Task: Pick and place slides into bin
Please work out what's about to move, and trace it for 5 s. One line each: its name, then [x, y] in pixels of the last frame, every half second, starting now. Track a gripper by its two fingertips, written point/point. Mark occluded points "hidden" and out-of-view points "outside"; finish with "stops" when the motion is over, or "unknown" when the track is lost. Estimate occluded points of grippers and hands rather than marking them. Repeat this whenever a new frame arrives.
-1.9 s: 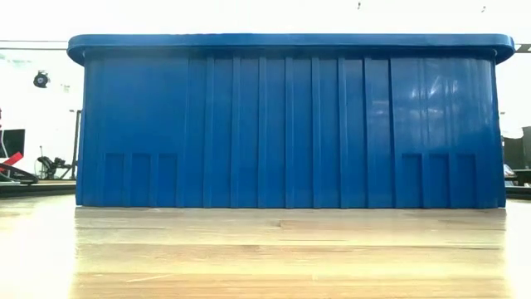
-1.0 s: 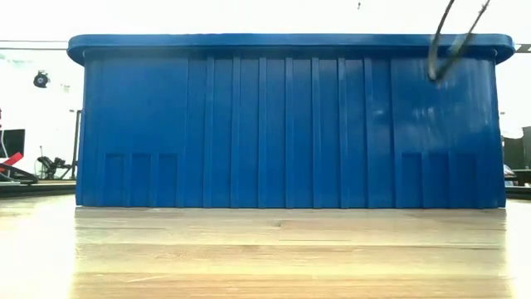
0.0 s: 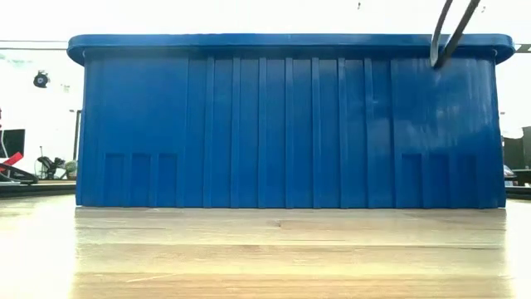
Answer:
black slide sandal: hidden hidden hidden hidden hidden hidden hidden [521, 190] [482, 144] [387, 25] [332, 12]

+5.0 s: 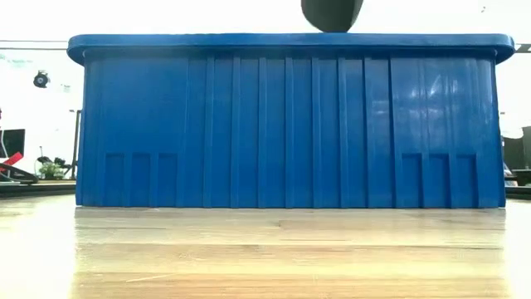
robot's right gripper: outside [341, 99]/[341, 99] [337, 135]/[337, 135] [333, 140]/[334, 139] [326, 131]/[330, 124] [313, 88]/[320, 84] outside outside [310, 55]/[310, 55] [387, 13]/[387, 13] outside

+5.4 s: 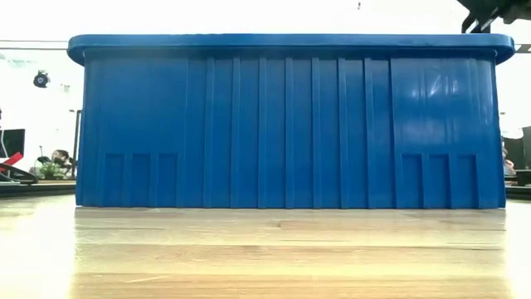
robot's left gripper: outside outside outside outside outside outside outside [135, 10]/[135, 10] stops
robot's right gripper: outside outside [431, 4]/[431, 4] [421, 39]/[421, 39] [420, 47]/[420, 47] [413, 51]/[413, 51] [412, 58]/[412, 58] [419, 43]/[419, 43] [426, 37]/[426, 38] [422, 42]/[422, 42] [422, 43]/[422, 43]

